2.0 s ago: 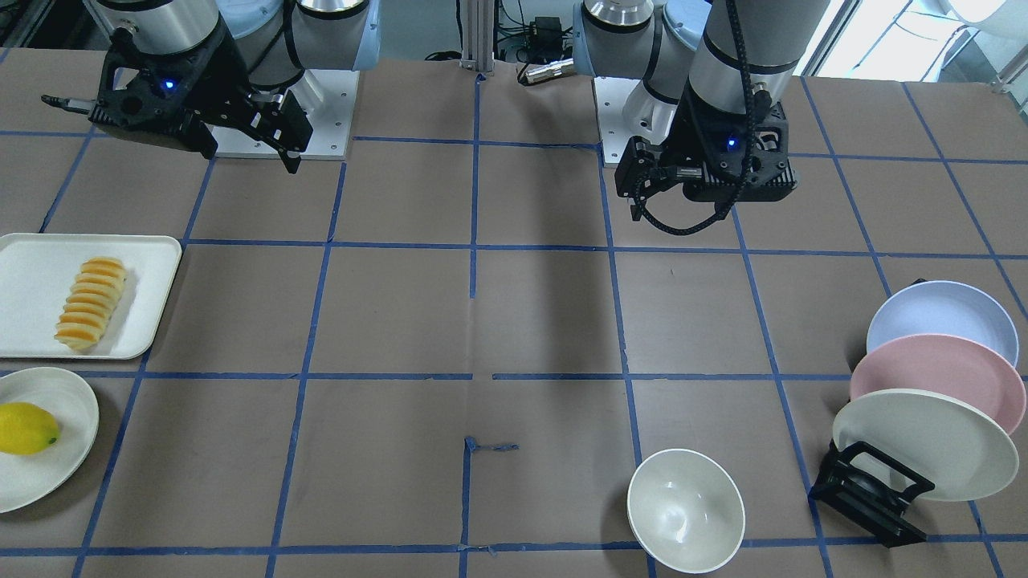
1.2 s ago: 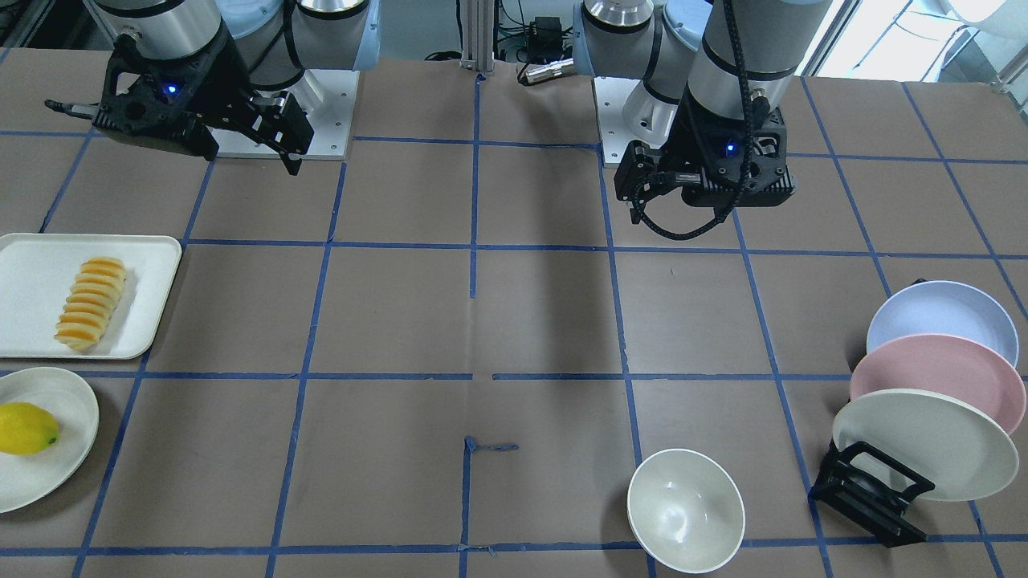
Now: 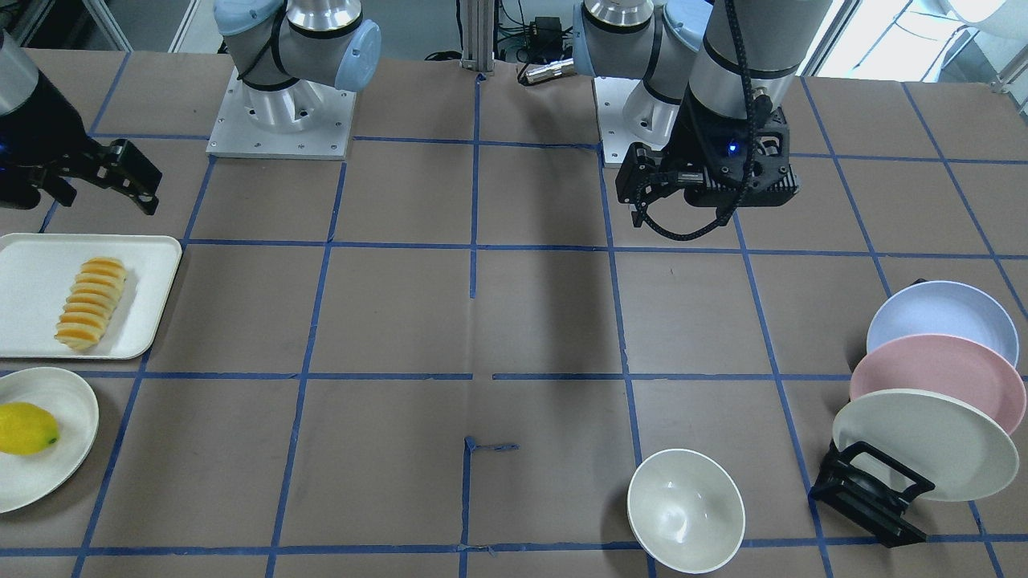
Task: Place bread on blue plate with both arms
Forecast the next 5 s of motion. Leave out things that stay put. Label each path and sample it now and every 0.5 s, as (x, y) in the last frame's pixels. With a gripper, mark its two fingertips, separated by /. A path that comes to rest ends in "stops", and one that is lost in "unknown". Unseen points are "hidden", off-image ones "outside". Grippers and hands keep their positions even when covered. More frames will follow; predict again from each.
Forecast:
striped bread roll: (92, 303) (92, 303) (92, 303) (92, 303) (92, 303) (89, 302) (69, 293) (50, 283) (43, 272) (71, 264) (175, 274)
blue plate: (943, 329) (943, 329) (943, 329) (943, 329) (943, 329) (942, 325) (936, 292) (930, 260) (873, 246) (745, 265) (633, 310)
robot's left gripper: (715, 221)/(639, 222) (813, 218)/(741, 232) (997, 226)/(946, 254) outside/(1010, 289) (1018, 289)/(984, 317) (994, 297)/(979, 309) (1003, 290)/(1003, 290) (1013, 248)/(1013, 248) (931, 208)/(931, 208) (793, 238)/(793, 238) (668, 287)/(668, 287)
robot's right gripper: (156, 209)/(80, 200) (109, 243)/(36, 237) (105, 279)/(41, 274) (98, 299)/(38, 293) (108, 306)/(52, 300) (117, 309)/(66, 303) (97, 307)/(83, 305) (68, 292)/(57, 291) (37, 276)/(27, 275) (84, 273)/(74, 271) (229, 289)/(219, 287)

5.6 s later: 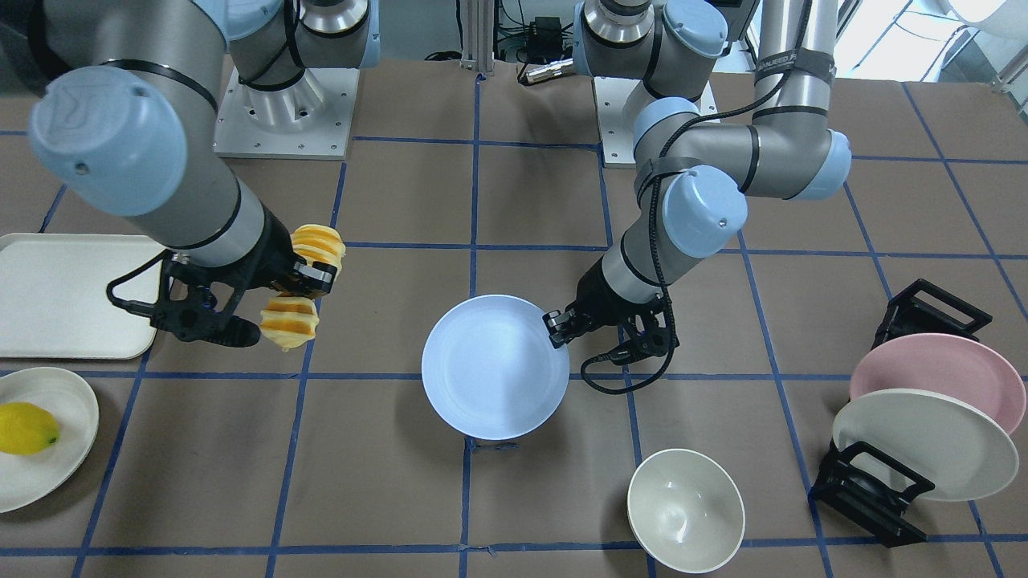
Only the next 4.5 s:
striped bread roll: (304, 287) (365, 298) (407, 322) (449, 347) (474, 365) stops
blue plate: (495, 366) (480, 374) stops
robot's left gripper: (557, 341)/(557, 341) (538, 351)/(538, 351) (547, 356)/(537, 358) (607, 342)/(560, 353) (721, 267)/(652, 275) (746, 221)/(671, 226) (744, 217)/(670, 221) (748, 233)/(672, 236) stops
robot's right gripper: (308, 293)/(299, 290) (368, 302)/(359, 300) (422, 318)/(413, 317) (463, 344)/(454, 344) (483, 362)/(475, 361) (485, 360)/(470, 359) (504, 360)/(448, 355) (432, 325)/(366, 316) (330, 242)/(256, 231) (307, 188)/(230, 176)

